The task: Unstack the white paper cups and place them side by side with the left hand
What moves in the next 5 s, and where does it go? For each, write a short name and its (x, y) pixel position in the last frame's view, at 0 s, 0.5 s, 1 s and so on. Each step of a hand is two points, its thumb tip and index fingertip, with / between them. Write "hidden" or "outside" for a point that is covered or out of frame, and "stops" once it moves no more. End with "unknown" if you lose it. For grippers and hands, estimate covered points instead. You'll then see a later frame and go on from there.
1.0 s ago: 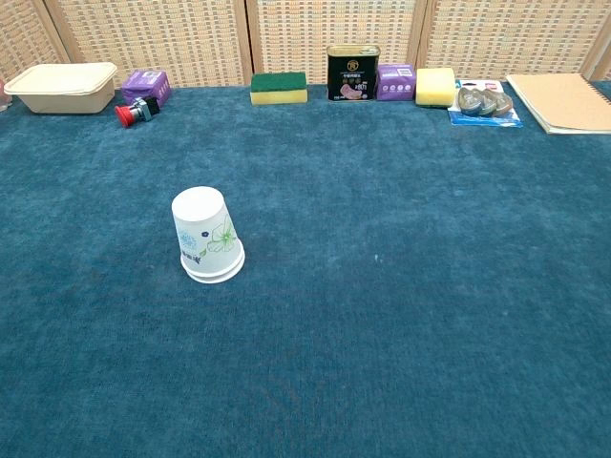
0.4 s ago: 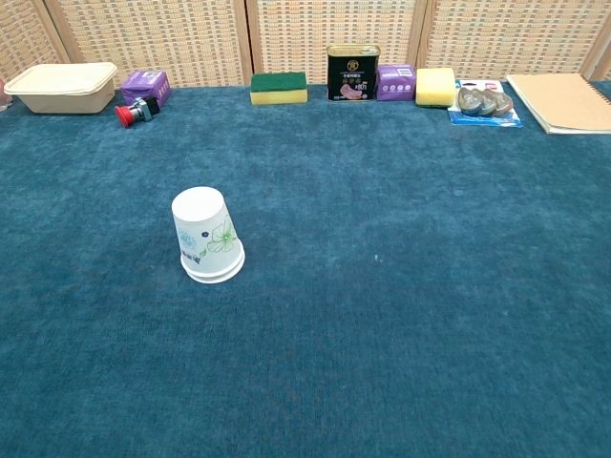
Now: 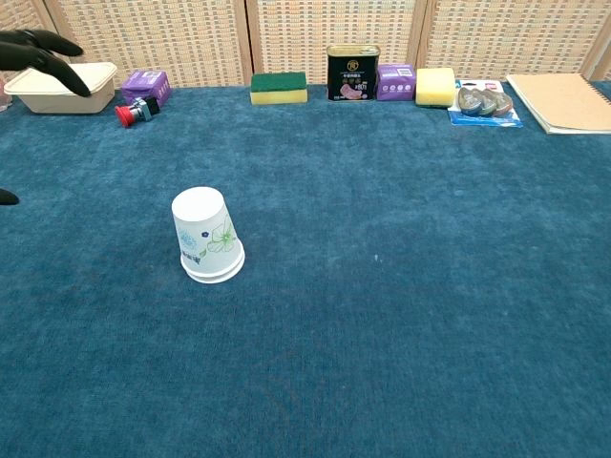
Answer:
white paper cup with flower print: (207, 232) (207, 232) (207, 232) (207, 232) (205, 228) (186, 199) (138, 148) (112, 187) (134, 217) (143, 223) (151, 230)
silver and black robot hand: (17, 200)/(89, 94) (110, 220)/(177, 134) (164, 234)/(217, 163) (177, 237)/(219, 183) (183, 230)/(216, 189) (161, 198)/(194, 156) (105, 143)/(140, 98) (81, 182)/(114, 144) (107, 214)/(137, 177) (117, 221)/(148, 185) (128, 222)/(171, 167)

